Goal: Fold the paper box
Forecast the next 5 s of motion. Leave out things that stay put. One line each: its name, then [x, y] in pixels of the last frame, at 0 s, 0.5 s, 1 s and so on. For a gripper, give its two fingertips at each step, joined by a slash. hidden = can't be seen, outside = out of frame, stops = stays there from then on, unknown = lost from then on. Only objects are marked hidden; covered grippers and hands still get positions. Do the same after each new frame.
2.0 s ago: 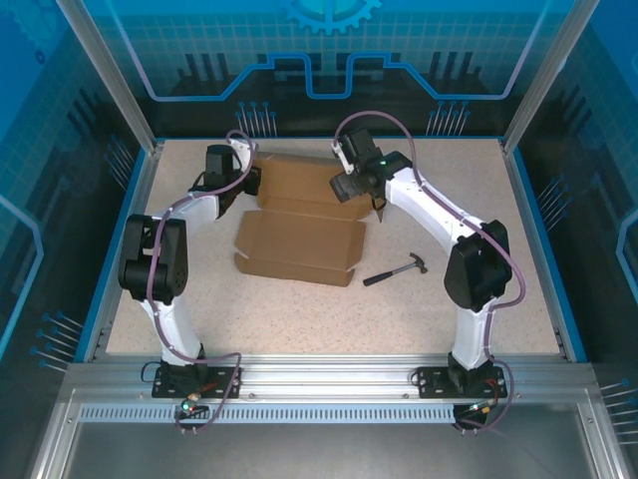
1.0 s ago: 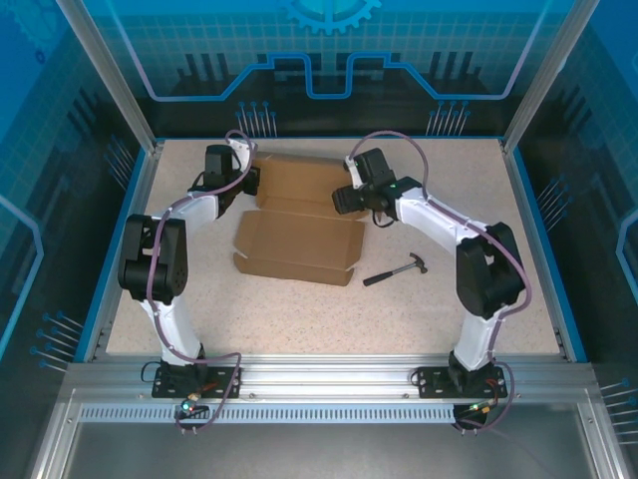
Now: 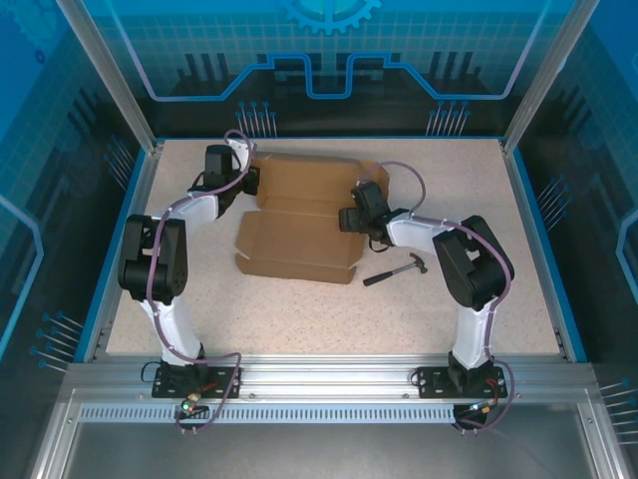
robot's right gripper: [347, 217]/[372, 216] [339, 206]/[357, 205] [334, 209]/[349, 208] [347, 208]/[365, 204] [401, 192]/[413, 192] [379, 199]/[390, 198] [366, 199]/[379, 197] [356, 190]/[365, 185] [351, 185]/[360, 180] [358, 180]/[364, 179] [365, 177]/[370, 176]

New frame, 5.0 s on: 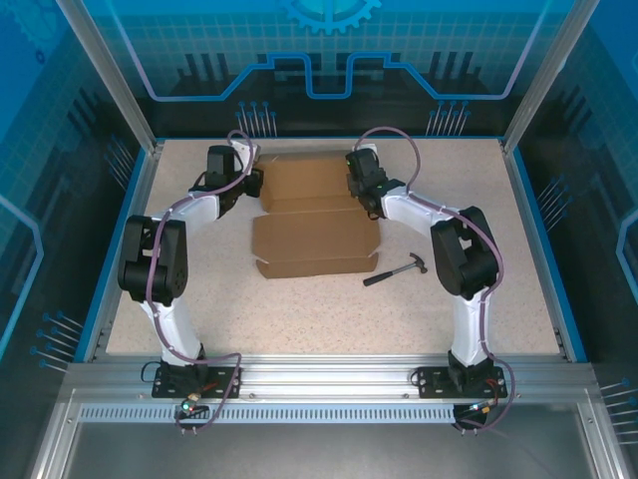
brown cardboard box: [314, 215] [315, 215] [314, 216] [308, 221] [299, 230] [295, 238] [293, 245] [292, 246] [300, 234] [303, 228] [302, 226]
robot's left gripper: [258, 174]/[259, 174] [258, 174]/[260, 174] [259, 175]/[260, 175] [258, 175]/[260, 175] [256, 177]/[257, 177] [264, 170]/[265, 171] [269, 180]/[270, 181] [261, 169]/[276, 176] [218, 172]/[244, 172] [212, 221]/[237, 210] [237, 212]/[253, 202]
robot's right gripper: [365, 177]/[370, 176] [362, 182]/[371, 181] [367, 181]/[371, 180] [361, 190]/[380, 188] [355, 189]/[381, 178] [326, 186]/[342, 165] [323, 193]/[328, 184] [336, 202]/[341, 198] [357, 212]/[366, 210] [358, 219]/[367, 218] [346, 221]/[356, 220]

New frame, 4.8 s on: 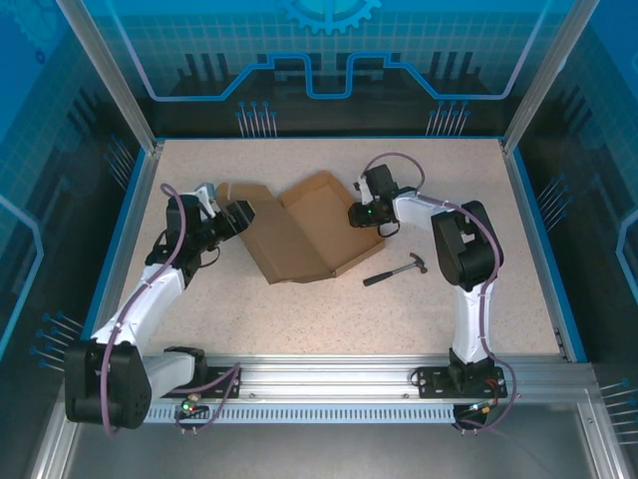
black-handled claw hammer: [397, 270] [397, 270] [397, 270] [397, 270] [397, 271] [384, 255] [368, 235] [352, 215] [330, 227] stops
robot's left gripper: [232, 219]/[250, 208] [239, 198]/[256, 189] [243, 190]/[261, 182] stops
robot's right gripper: [353, 220]/[362, 218] [342, 219]/[358, 217] [370, 221]/[396, 220] [392, 269]/[417, 273] [391, 269]/[411, 272] [394, 258]/[401, 258] [403, 247]/[405, 247] [350, 201]/[352, 201] [325, 217]/[328, 216] [326, 222]/[339, 218] [362, 240]/[384, 239]

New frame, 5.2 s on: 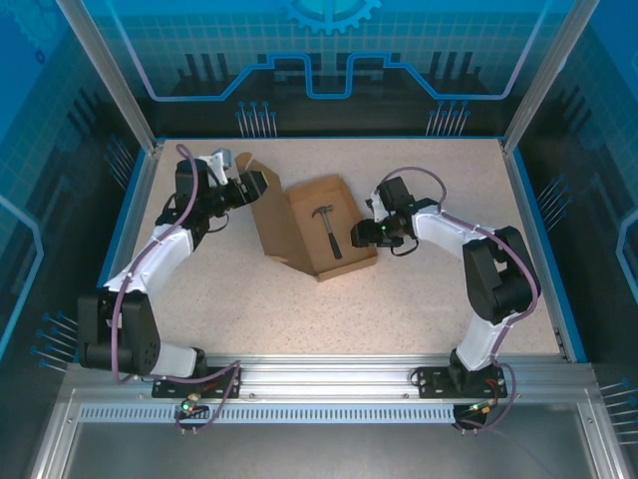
brown cardboard box: [307, 221] [307, 219] [306, 218] [301, 220] [301, 223] [298, 225] [295, 226] [291, 225] [289, 225] [287, 226] [298, 225]
black-handled claw hammer: [329, 231] [322, 233] [314, 234] [306, 233] [305, 234] [302, 236] [299, 238] [297, 238] [295, 238] [293, 239] [303, 239]
robot's left gripper: [248, 186]/[265, 179] [260, 177]/[277, 171] [273, 168]/[291, 164] [286, 168]/[304, 165] [292, 171]/[311, 170] [291, 170]/[311, 170] [286, 171]/[308, 173] [287, 168]/[308, 174] [288, 168]/[309, 175] [288, 169]/[309, 175] [272, 154]/[296, 161]
robot's right gripper: [355, 242]/[376, 241] [342, 253]/[361, 253] [325, 257]/[345, 256] [311, 258]/[331, 257] [345, 215]/[366, 216] [330, 191]/[348, 190] [337, 219]/[350, 217] [343, 206]/[362, 195] [327, 176]/[341, 157] [323, 174]/[327, 167] [334, 180]/[335, 180]

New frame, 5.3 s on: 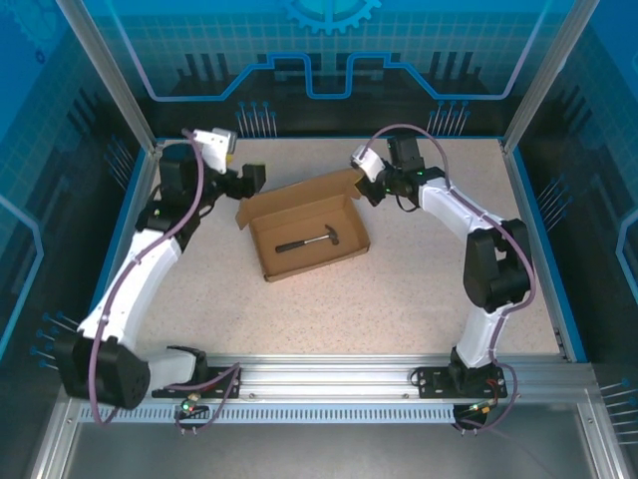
brown cardboard box: [305, 225] [313, 221] [319, 217] [314, 213] [314, 210] [321, 209] [319, 219] [315, 232] stops
black-handled claw hammer: [309, 239] [316, 237] [320, 236] [315, 236] [314, 234] [322, 229] [321, 233] [317, 239] stops
robot's left gripper: [232, 157]/[263, 165] [240, 195]/[266, 205] [252, 197]/[260, 200] [253, 196]/[255, 196] [262, 188]/[262, 188] [271, 192]/[272, 192] [270, 208]/[272, 208] [262, 231]/[274, 230] [248, 234]/[269, 232] [252, 179]/[276, 180] [283, 205]/[302, 207]
robot's right gripper: [357, 184]/[357, 183] [373, 183]/[374, 183] [374, 183]/[374, 183] [367, 185]/[367, 185] [368, 183]/[368, 183] [373, 182]/[373, 182] [374, 196]/[374, 196] [368, 208]/[368, 208] [368, 210]/[369, 210] [368, 210]/[368, 210] [367, 217]/[372, 216]

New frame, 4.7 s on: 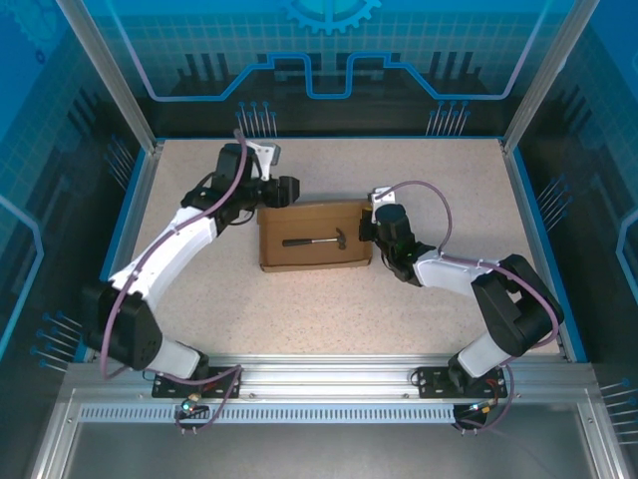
brown cardboard box: [315, 236] [315, 236] [315, 237] [317, 237] [318, 238] [320, 241] [317, 242] [314, 242] [318, 243] [326, 240] [328, 239]
robot's left gripper: [275, 184]/[296, 186] [284, 219]/[302, 221] [285, 220]/[303, 223] [285, 223]/[303, 224] [284, 231]/[301, 232] [284, 240]/[301, 241] [275, 222]/[295, 223] [256, 206]/[278, 204] [270, 215]/[288, 212] [283, 241]/[300, 240] [287, 231]/[305, 231]
robot's right gripper: [368, 210]/[368, 210] [366, 226]/[378, 223] [367, 240]/[386, 235] [359, 215]/[377, 211] [358, 231]/[373, 229] [361, 240]/[375, 238] [360, 234]/[378, 229] [332, 251]/[350, 242] [315, 254]/[330, 246] [334, 239]/[349, 233] [361, 246]/[381, 244]

